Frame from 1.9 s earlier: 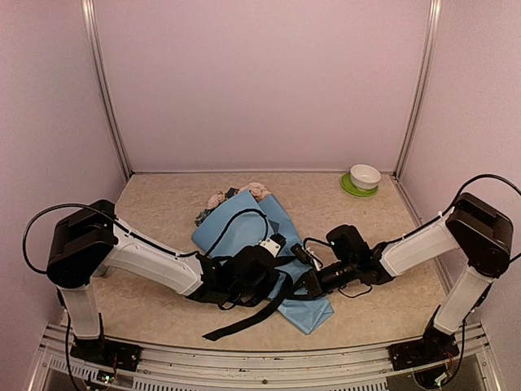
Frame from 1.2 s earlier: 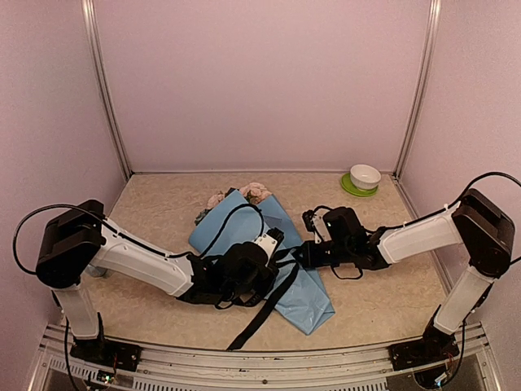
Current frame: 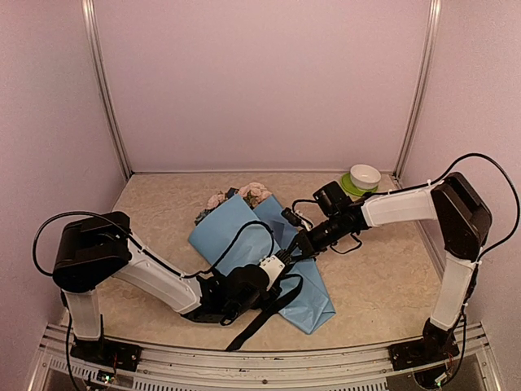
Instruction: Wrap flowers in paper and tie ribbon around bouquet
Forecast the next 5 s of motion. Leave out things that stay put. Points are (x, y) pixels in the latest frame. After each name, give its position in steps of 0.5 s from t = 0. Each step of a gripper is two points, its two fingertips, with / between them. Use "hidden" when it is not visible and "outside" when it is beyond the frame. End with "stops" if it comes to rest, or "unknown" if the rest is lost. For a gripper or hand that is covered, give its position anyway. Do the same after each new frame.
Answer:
black ribbon: (274, 300) (274, 300) (274, 300) (274, 300) (274, 300) (274, 299) (278, 288) (284, 270) (284, 265) stops
robot's left gripper: (277, 275)/(277, 275) (276, 272)/(276, 272) (276, 274)/(276, 274) (277, 270)/(277, 270) (277, 267)/(277, 267) (277, 266)/(277, 266) (281, 259)/(281, 259) (279, 266)/(286, 273) (274, 262)/(284, 277) (256, 263)/(256, 263) (245, 289)/(254, 299)
robot's right gripper: (284, 258)/(285, 258) (289, 268)/(289, 268) (287, 262)/(287, 262) (283, 267)/(285, 266) (285, 280)/(288, 278) (288, 276)/(288, 276) (289, 246)/(289, 246) (298, 218)/(298, 218) stops

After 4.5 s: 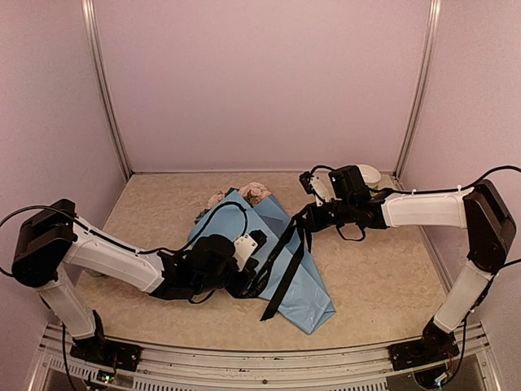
flower bouquet in blue paper: (260, 251) (260, 251) (260, 251) (262, 250) (265, 244) (266, 241) (267, 240) (267, 239) (267, 239) (266, 234) (266, 228)
black ribbon: (282, 265) (282, 265) (282, 265) (285, 260) (285, 252) (285, 253) (286, 257) (286, 257) (291, 254) (286, 253) (283, 248)
robot's left gripper: (256, 263)/(256, 263) (245, 289)/(254, 299) (248, 300)/(248, 300) (244, 300)/(244, 300) (229, 306)/(229, 306) (227, 308)/(227, 308) (227, 308)/(227, 308) (227, 308)/(228, 308) (223, 308)/(223, 308) (192, 301)/(192, 301) (162, 284)/(162, 284)
robot's right gripper: (297, 217)/(297, 217) (297, 218)/(297, 218) (296, 218)/(296, 218) (304, 213)/(304, 213) (312, 194)/(312, 194) (311, 197)/(317, 195) (317, 214)/(333, 211) (308, 229)/(319, 227) (320, 223)/(320, 223) (363, 204)/(363, 204) (378, 214)/(378, 214)

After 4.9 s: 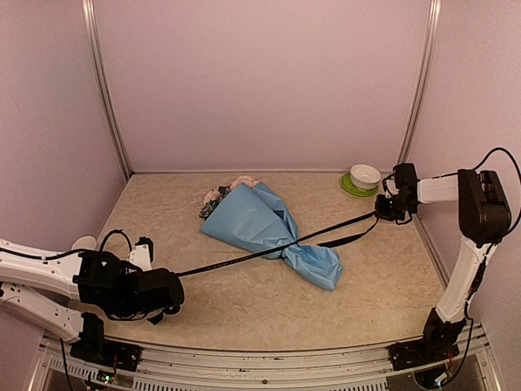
flower bouquet in blue paper: (265, 228) (272, 228) (270, 231) (257, 248) (250, 252) (263, 252) (265, 229) (266, 233) (265, 239) (263, 241) (261, 243)
black ribbon: (282, 248) (288, 248) (281, 254) (248, 279) (244, 284) (270, 273) (273, 250) (273, 255) (274, 261) (272, 264) (270, 267)
robot's left gripper: (162, 284)/(162, 284) (161, 288)/(161, 288) (159, 281)/(159, 281) (185, 253)/(185, 253) (174, 235)/(174, 235) (142, 234)/(142, 234) (132, 243)/(132, 243) (129, 243)/(129, 243) (140, 234)/(140, 234) (198, 211)/(198, 211) (205, 201)/(205, 201)
robot's right gripper: (378, 214)/(378, 214) (391, 219)/(391, 219) (340, 224)/(340, 224) (285, 280)/(285, 280) (291, 261)/(291, 261) (370, 251)/(370, 251) (392, 249)/(392, 249) (392, 254)/(392, 254) (383, 246)/(383, 246) (317, 253)/(317, 253) (275, 304)/(275, 304)

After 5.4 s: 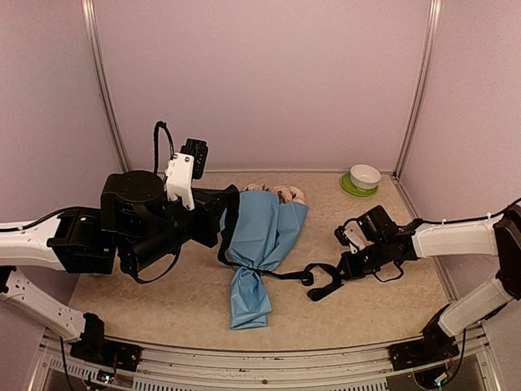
black ribbon: (269, 269) (271, 268) (274, 267) (271, 269) (276, 274) (282, 277) (285, 277) (288, 278) (291, 280) stops
robot's left gripper: (229, 195)/(230, 195) (229, 186)/(229, 186) (209, 171)/(209, 171) (188, 184)/(198, 184) (168, 240)/(196, 241) (202, 266)/(230, 283) (235, 251)/(250, 266) (251, 255)/(257, 261) (256, 256)/(256, 256) (262, 264)/(262, 264) (266, 266)/(266, 266)
robot's right gripper: (333, 275)/(333, 275) (283, 243)/(302, 225) (225, 252)/(229, 242) (229, 244)/(229, 244) (235, 244)/(235, 244) (238, 242)/(238, 242) (237, 244)/(237, 244) (237, 244)/(237, 244) (237, 245)/(238, 244) (308, 242)/(326, 235) (332, 293)/(354, 288)

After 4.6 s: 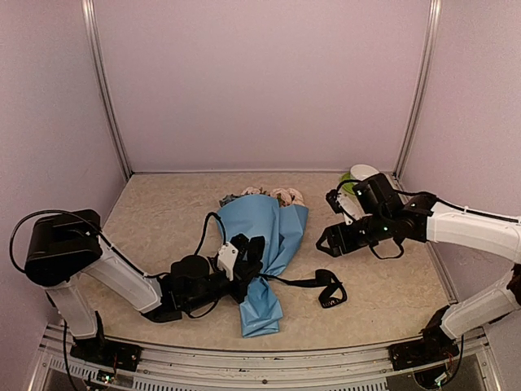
black ribbon: (295, 281) (295, 281) (298, 282) (290, 259) (268, 262) (247, 266) (247, 266) (247, 266) (245, 268) (234, 274) (235, 273)
robot's left gripper: (261, 265)/(261, 265) (266, 266)/(266, 266) (266, 269)/(266, 269) (266, 272)/(266, 272) (268, 277)/(268, 277) (269, 279)/(269, 279) (269, 279)/(269, 279) (269, 278)/(269, 278) (252, 265)/(279, 288) (175, 261)/(201, 258) (181, 282)/(184, 282)
robot's right gripper: (316, 246)/(335, 240) (334, 297)/(354, 292) (348, 290)/(348, 290) (311, 186)/(311, 186) (187, 191)/(187, 191) (190, 195)/(214, 184) (272, 242)/(290, 239) (262, 266)/(267, 266) (263, 263)/(263, 263) (262, 256)/(262, 256) (262, 256)/(262, 256)

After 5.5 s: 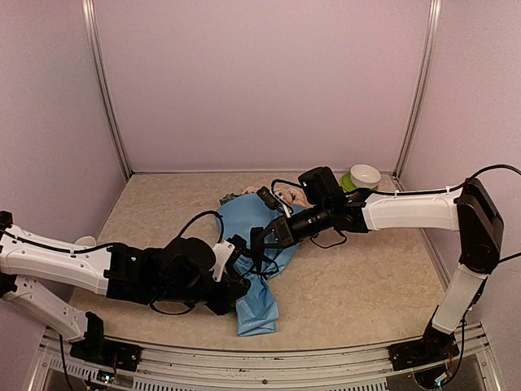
black ribbon: (251, 269) (265, 275) (279, 282) (275, 282) (265, 280) (265, 280) (265, 280) (265, 280) (264, 280) stops
robot's left gripper: (246, 291)/(246, 291) (336, 303)/(336, 304) (323, 278)/(334, 306) (242, 235)/(259, 251) (197, 247)/(218, 248) (195, 254)/(214, 252) (198, 253)/(212, 254) (210, 241)/(228, 247) (209, 241)/(229, 248) (210, 241)/(229, 249) (217, 248)/(238, 259)
robot's right gripper: (255, 244)/(255, 244) (253, 242)/(253, 242) (254, 244)/(254, 244) (251, 243)/(251, 243) (226, 251)/(226, 251) (219, 259)/(229, 251) (229, 244)/(242, 228) (286, 295)/(296, 280) (272, 290)/(281, 273) (275, 289)/(275, 288) (268, 284)/(268, 284)

